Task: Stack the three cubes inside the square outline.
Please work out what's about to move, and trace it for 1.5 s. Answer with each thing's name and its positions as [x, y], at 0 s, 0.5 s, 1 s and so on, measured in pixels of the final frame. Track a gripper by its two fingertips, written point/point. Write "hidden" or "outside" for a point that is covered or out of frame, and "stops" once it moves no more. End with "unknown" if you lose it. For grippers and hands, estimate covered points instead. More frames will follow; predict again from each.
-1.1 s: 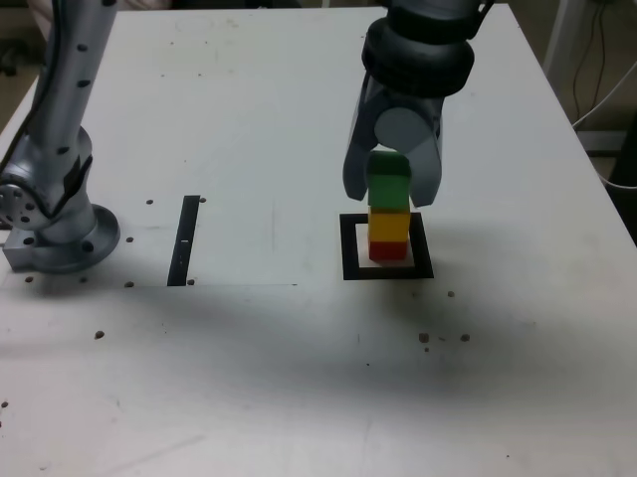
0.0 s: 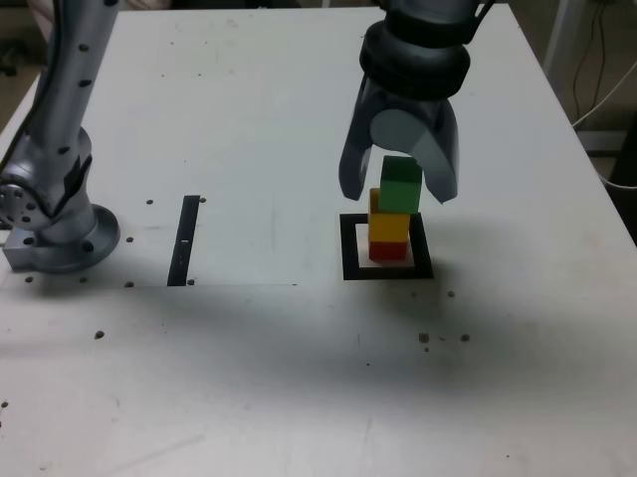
gripper: [454, 210]/[362, 184] [422, 177]/[321, 160] [330, 156]/[234, 135] [231, 180]/[136, 165]

